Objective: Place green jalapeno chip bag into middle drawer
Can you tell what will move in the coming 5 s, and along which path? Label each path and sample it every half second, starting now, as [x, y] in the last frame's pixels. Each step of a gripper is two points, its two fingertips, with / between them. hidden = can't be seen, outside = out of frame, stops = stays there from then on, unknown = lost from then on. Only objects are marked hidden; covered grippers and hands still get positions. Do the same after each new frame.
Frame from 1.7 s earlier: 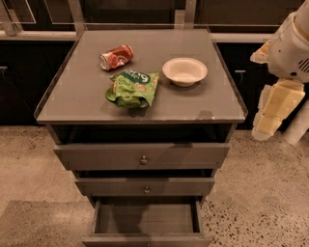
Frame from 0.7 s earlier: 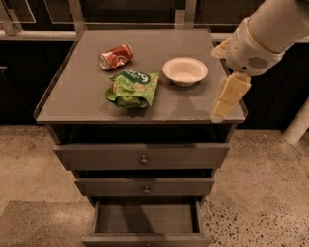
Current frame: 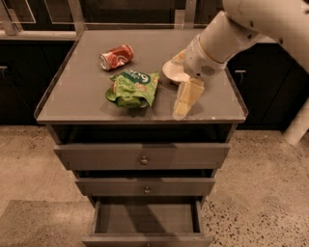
green chip bag: [133, 89] [133, 89] [133, 89] [132, 90] [132, 91] [131, 91] [130, 90] [129, 88] [129, 88] [141, 102] [151, 126]
robot gripper: [178, 117]/[172, 60] [157, 119]/[154, 66] [145, 120]/[142, 69] [136, 120]/[134, 70] [128, 120]/[126, 70] [126, 115]/[125, 74] [124, 109]/[124, 79] [123, 104]/[124, 84] [123, 104]/[124, 84] [133, 117]/[135, 96] [141, 141]/[144, 120]

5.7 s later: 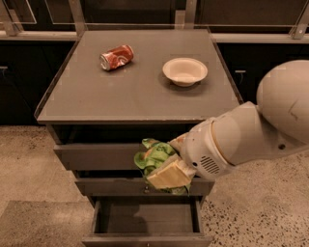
green chip bag: [163, 166] [167, 174] [179, 199] [187, 216] [186, 213] [186, 215] [184, 219] [182, 224] [182, 223] [180, 217] [181, 216]
robot gripper: [149, 179]/[155, 161] [153, 187]/[159, 169] [166, 208]/[170, 193] [173, 222]/[177, 208] [173, 218]/[176, 205] [173, 217]/[176, 206] [170, 219]/[173, 209] [167, 221]/[170, 212] [167, 220]/[170, 211] [167, 212]/[170, 205] [168, 210]/[170, 204]

